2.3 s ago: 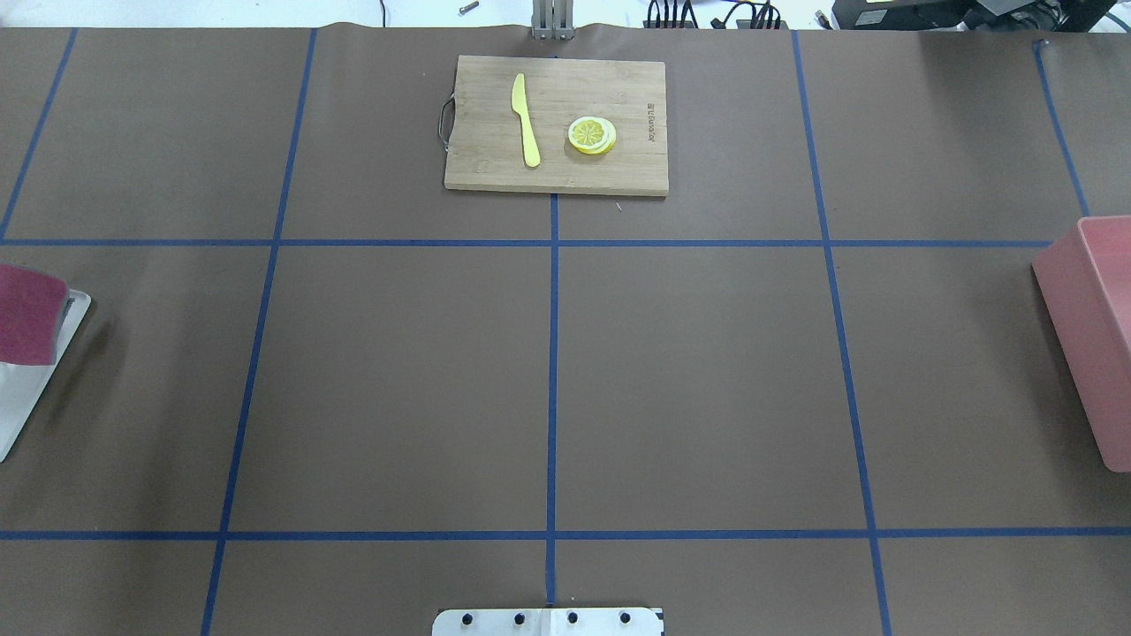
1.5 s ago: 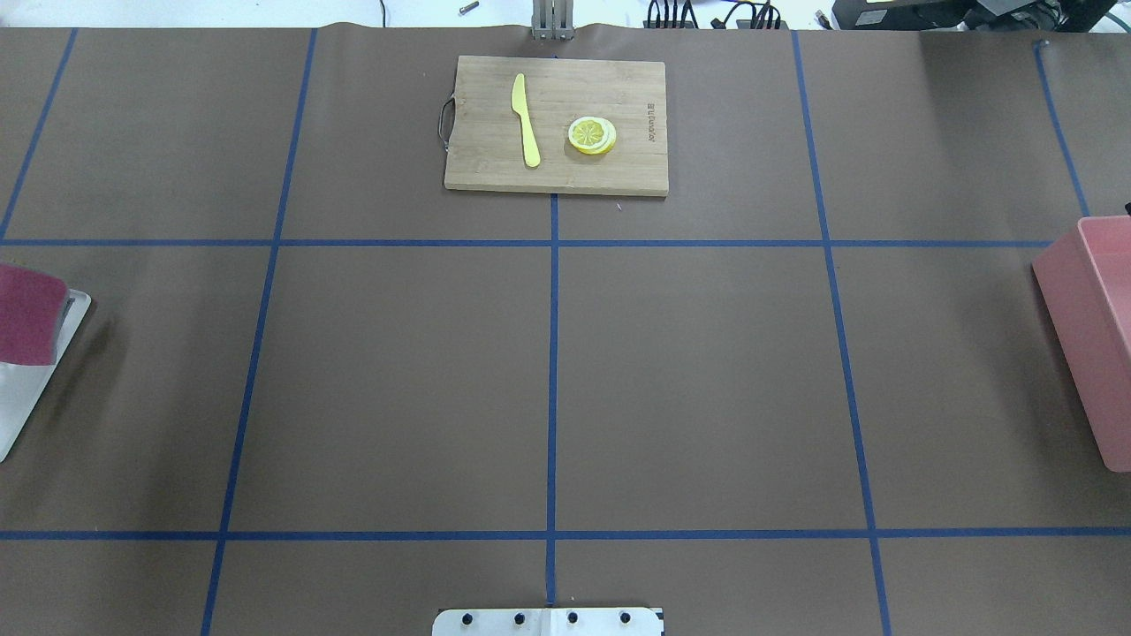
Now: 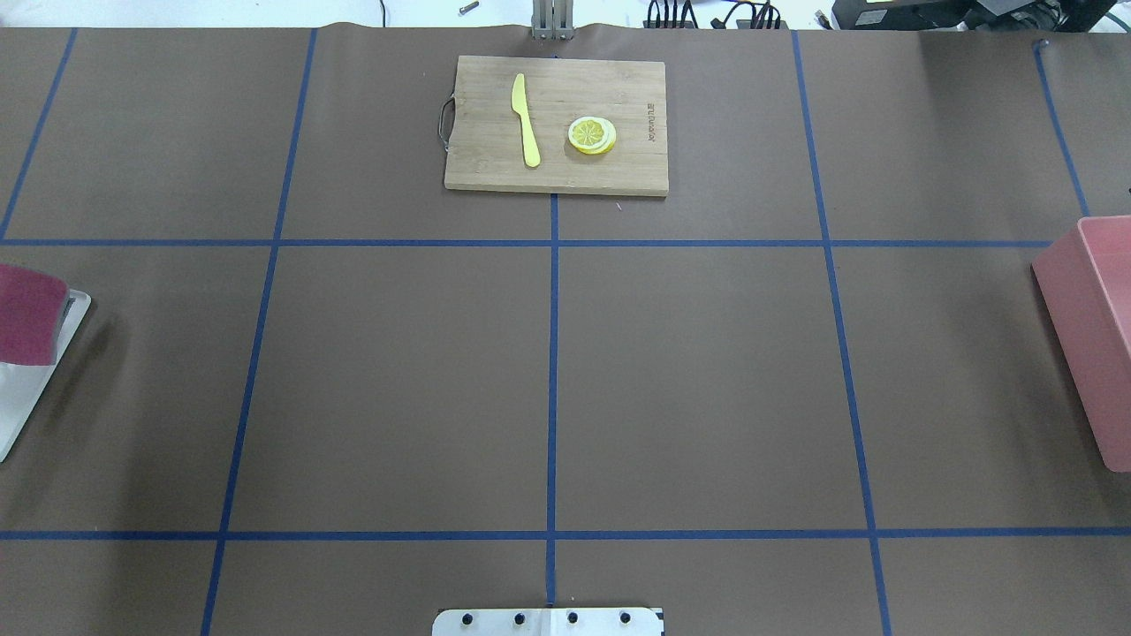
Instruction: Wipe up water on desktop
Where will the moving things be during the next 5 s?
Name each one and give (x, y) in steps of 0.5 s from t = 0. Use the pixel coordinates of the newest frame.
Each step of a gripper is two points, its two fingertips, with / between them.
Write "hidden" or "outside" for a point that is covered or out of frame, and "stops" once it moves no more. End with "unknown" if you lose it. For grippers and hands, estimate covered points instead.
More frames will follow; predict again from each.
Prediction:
pink cloth: (26, 314) (26, 314) (26, 314) (27, 313) (28, 311) (28, 309) (25, 260) (20, 197) (91, 152) (245, 156) (403, 176)
robot's left gripper: outside outside outside outside outside outside outside outside (31, 109)/(32, 109) (205, 114)/(205, 113) (397, 135)/(397, 135)
robot's right gripper: outside outside outside outside outside outside outside (1129, 193)/outside (1034, 183)/(1096, 155) (897, 176)/(955, 147) (723, 196)/(782, 165)

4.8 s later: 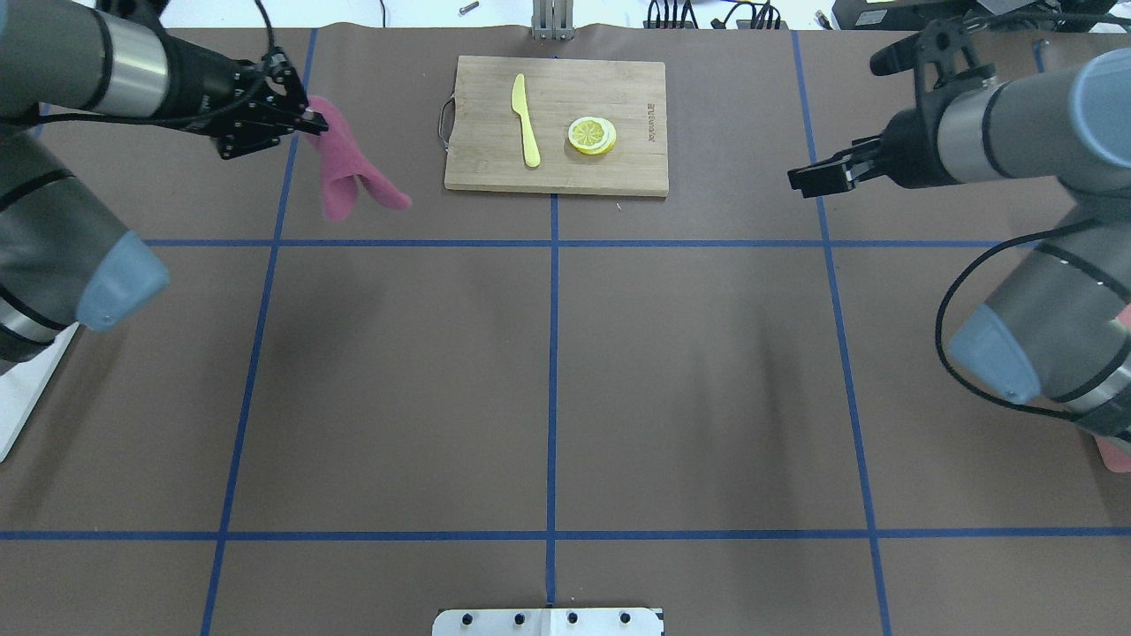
pink cloth: (348, 166) (484, 190) (532, 203) (557, 230) (564, 240) (564, 240) (606, 258) (640, 231) (670, 203) (713, 191) (746, 230)
robot's left gripper: (320, 126)/(321, 125) (467, 148)/(467, 148) (511, 158)/(511, 158) (540, 187)/(541, 186) (553, 203)/(554, 202) (552, 205)/(553, 204) (513, 213)/(539, 186) (343, 184)/(400, 153) (156, 140)/(223, 146) outside outside
robot's right gripper: (794, 180)/(853, 151) (641, 235)/(702, 198) (585, 277)/(646, 236) (583, 282)/(639, 242) (589, 275)/(634, 242) (606, 256)/(609, 254) (616, 240)/(618, 238) (644, 193)/(645, 193) (705, 145)/(707, 144) (749, 139)/(751, 138) (785, 197)/(787, 197)

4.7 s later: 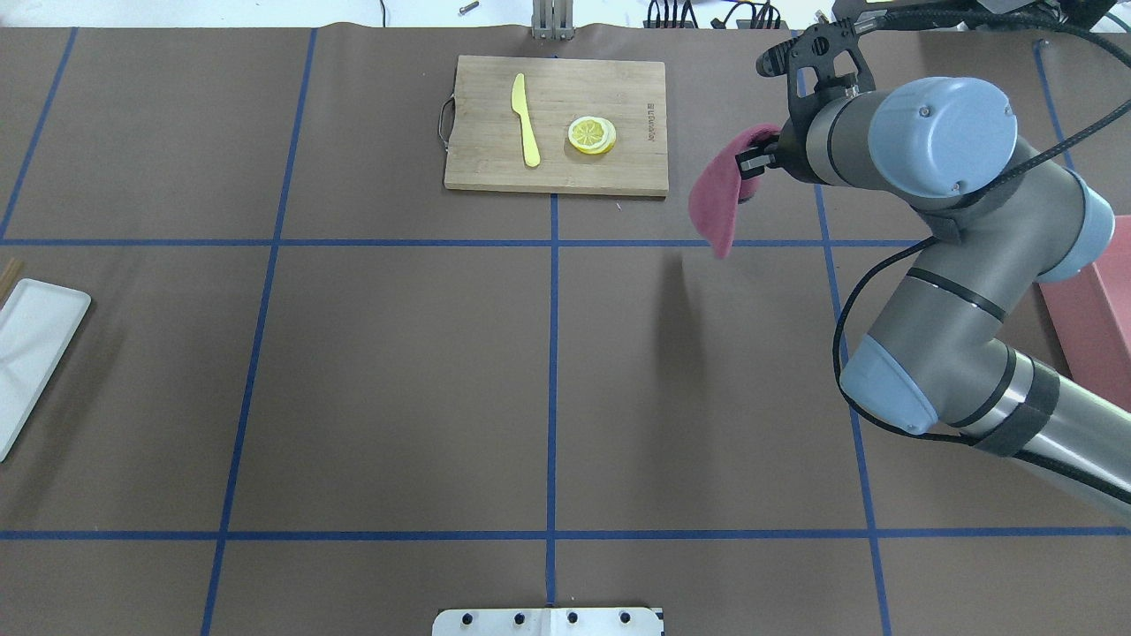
pink cloth: (726, 187) (755, 251) (763, 301) (695, 325) (597, 345) (573, 353) (703, 341) (853, 328) (825, 314) (651, 338) (633, 347)
robot's right gripper: (761, 150)/(763, 149) (800, 228)/(802, 228) (830, 331)/(832, 330) (693, 368)/(695, 368) (548, 357)/(550, 357) (529, 373)/(531, 374) (702, 360)/(704, 360) (888, 341)/(890, 340) (834, 336)/(837, 336) (642, 358)/(644, 358) (536, 370)/(539, 370)

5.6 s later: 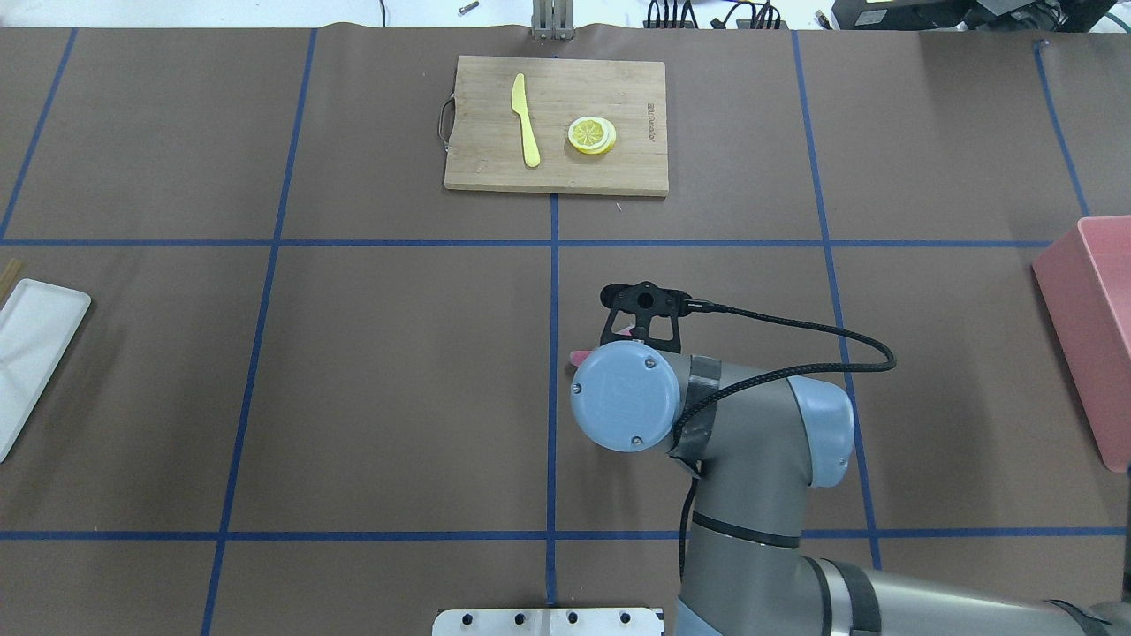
pink cloth: (620, 357) hidden (806, 291) (860, 237) (1011, 185) (1112, 213) hidden hidden hidden hidden hidden
robot's right gripper: (645, 385)/(647, 385) (799, 378)/(801, 378) (834, 335)/(837, 334) (899, 234)/(902, 233) (1081, 161)/(1084, 160) outside outside outside outside outside outside

